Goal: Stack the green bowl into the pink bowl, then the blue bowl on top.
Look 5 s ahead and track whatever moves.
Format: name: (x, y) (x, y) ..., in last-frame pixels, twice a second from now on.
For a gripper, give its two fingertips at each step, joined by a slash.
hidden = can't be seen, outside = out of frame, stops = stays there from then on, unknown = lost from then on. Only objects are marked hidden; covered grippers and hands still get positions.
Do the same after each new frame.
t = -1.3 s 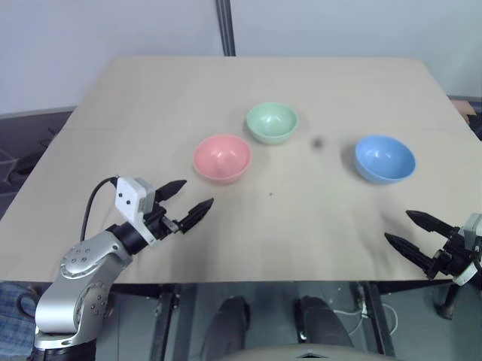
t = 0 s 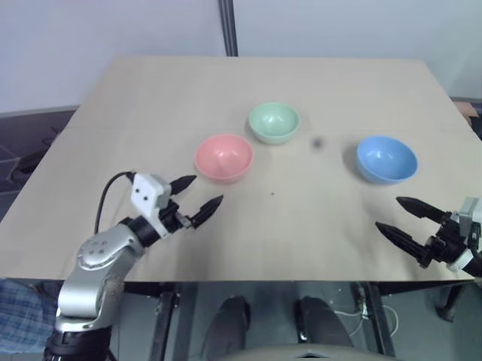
pink bowl: (224, 158) (224, 158) (224, 158) (221, 156) (238, 154) (270, 171) (274, 182) (270, 182) (268, 182) (265, 183) (262, 185)
green bowl: (274, 123) (274, 123) (275, 122) (277, 122) (277, 122) (277, 122) (273, 122) (270, 121) (268, 120) stops
blue bowl: (386, 159) (387, 159) (388, 159) (390, 160) (390, 161) (390, 161) (386, 159) (383, 157) (381, 156) (380, 154) (378, 152)
left gripper: (197, 176)/(224, 196) (218, 158)/(241, 183) (224, 158)/(243, 187) (222, 163)/(233, 184) (237, 165)/(243, 180) (272, 180)/(263, 204) (268, 167)/(259, 202) (217, 152)/(223, 184) (167, 152)/(179, 176) (156, 151)/(172, 174) (148, 151)/(166, 172)
right gripper: (396, 198)/(375, 223) (383, 185)/(361, 212) (379, 182)/(356, 211) (380, 182)/(355, 212) (380, 182)/(356, 213) (380, 186)/(356, 216) (381, 186)/(356, 217) (363, 156)/(338, 183) (321, 126)/(301, 150) (289, 121)/(275, 142) (263, 118)/(256, 134)

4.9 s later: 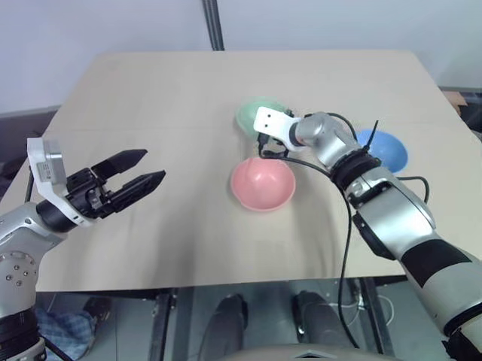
green bowl: (261, 120) (267, 106) (255, 127) (254, 185) (261, 187) (264, 187) (264, 187) (263, 187) (264, 187) (266, 186) (267, 184)
blue bowl: (378, 152) (378, 152) (379, 152) (379, 152) (381, 153) (386, 154) (397, 153) (345, 135) (288, 157) (265, 183) (267, 183)
left gripper: (148, 151)/(166, 172) (150, 150)/(168, 172) (162, 147)/(178, 171) (179, 143)/(192, 168) (197, 137)/(205, 165) (215, 133)/(219, 163) (233, 132)/(232, 164) (216, 147)/(219, 176) (202, 161)/(208, 190) (195, 168)/(202, 197) (186, 173)/(198, 200)
right gripper: (263, 117)/(255, 136) (260, 116)/(256, 126) (258, 146)/(256, 156) (258, 199)/(264, 219) (313, 164)/(310, 187) (358, 148)/(350, 167) (381, 161)/(374, 172) (339, 153)/(329, 165) (286, 166)/(281, 187) (298, 175)/(295, 199) (370, 182)/(361, 198)

